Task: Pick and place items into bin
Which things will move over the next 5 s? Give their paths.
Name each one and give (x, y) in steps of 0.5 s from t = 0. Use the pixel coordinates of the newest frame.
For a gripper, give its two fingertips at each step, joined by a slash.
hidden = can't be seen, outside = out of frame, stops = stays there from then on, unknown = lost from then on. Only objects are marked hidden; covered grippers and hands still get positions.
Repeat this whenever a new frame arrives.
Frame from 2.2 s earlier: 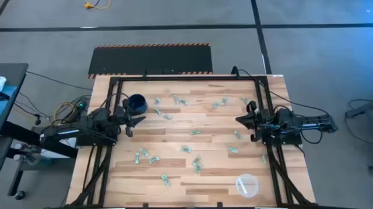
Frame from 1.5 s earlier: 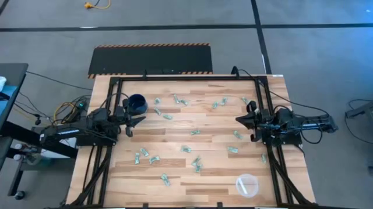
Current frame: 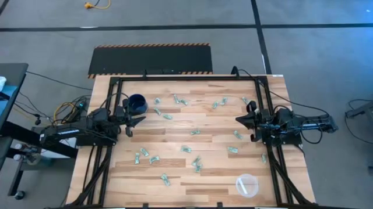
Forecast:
robot's right gripper: (236, 119)/(236, 119) (236, 119)/(236, 119) (236, 119)/(236, 119) (236, 119)/(236, 119) (237, 118)/(237, 118) (239, 116)/(239, 116) (238, 117)/(238, 117) (238, 117)/(238, 117) (242, 113)/(242, 113) (246, 109)/(246, 109) (230, 117)/(230, 117)

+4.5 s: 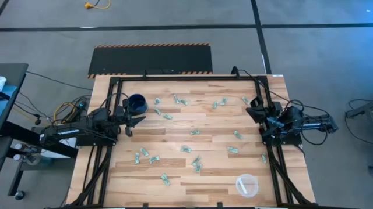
clear plastic tub: (247, 185) (247, 185) (247, 185) (247, 185) hidden hidden (227, 157) (218, 142) (209, 127) (202, 122) (199, 122)
robot's right gripper: (246, 109)/(246, 109) (230, 117)/(230, 117) (236, 151)/(236, 151) (250, 175)/(250, 175) (245, 179)/(245, 179) (232, 169)/(232, 169) (219, 151)/(219, 151) (208, 130)/(208, 130) (198, 118)/(198, 118) (199, 124)/(199, 124) (193, 123)/(193, 123)

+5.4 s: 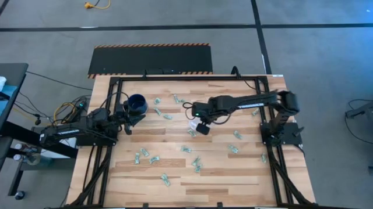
green wrapped candy: (238, 135) (238, 135) hidden hidden hidden hidden hidden hidden hidden hidden (199, 124)
robot's right gripper: (204, 119)/(204, 119) (227, 119)/(227, 119) (240, 139)/(240, 139) (237, 136)/(239, 133) (235, 136)/(240, 132) (234, 136)/(238, 133) (235, 137)/(238, 134) (235, 132)/(235, 131) (215, 125)/(215, 125) (202, 122)/(202, 122) (199, 124)/(200, 121)

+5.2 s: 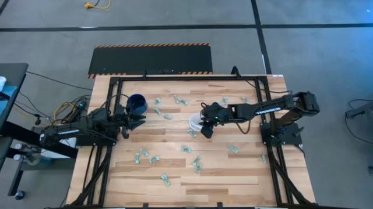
green wrapped candy: (154, 159) (154, 159) (154, 159) (154, 159) (154, 159) hidden hidden hidden hidden (189, 136) hidden
robot's left gripper: (146, 118)/(145, 122) (144, 130)/(142, 134) (151, 140)/(150, 144) (156, 158)/(155, 162) (155, 159)/(155, 163) (156, 156)/(156, 161) (154, 155)/(154, 159) (155, 155)/(155, 158) (166, 153)/(166, 153) (194, 133)/(194, 133) (198, 127)/(198, 127)
robot's right gripper: (199, 124)/(201, 120) (215, 124)/(217, 120) (224, 126)/(227, 122) stops

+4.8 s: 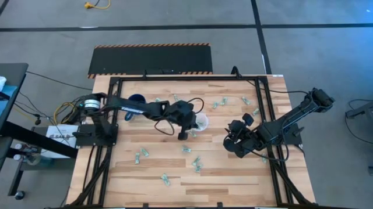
green wrapped candy: hidden hidden hidden hidden (233, 149) (233, 149) (233, 149) hidden hidden hidden (199, 122)
robot's left gripper: (198, 127)/(198, 127) (198, 125)/(198, 126) (193, 119)/(193, 124) (171, 127)/(171, 132) (168, 130)/(167, 135) (164, 126)/(164, 132) (160, 123)/(160, 129) stops
robot's right gripper: (225, 128)/(228, 125) (225, 128)/(228, 125) (227, 134)/(229, 131) (235, 144)/(237, 141) (235, 147)/(240, 142) (233, 150)/(237, 145) (232, 152)/(236, 148) (231, 149)/(231, 148) (217, 140)/(217, 140) (202, 123)/(203, 123) (202, 122)/(203, 120)

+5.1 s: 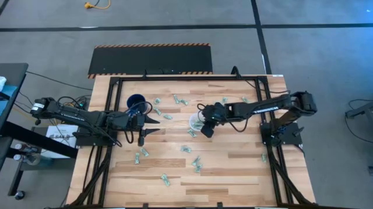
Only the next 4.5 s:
robot's right gripper: (203, 123)/(205, 120) (248, 137)/(250, 134) (262, 149)/(264, 146) (261, 156)/(263, 152) (261, 159)/(263, 151) (266, 160)/(267, 152) (263, 159)/(263, 157) (249, 158)/(249, 157) (216, 136)/(216, 136) (201, 121)/(201, 120)

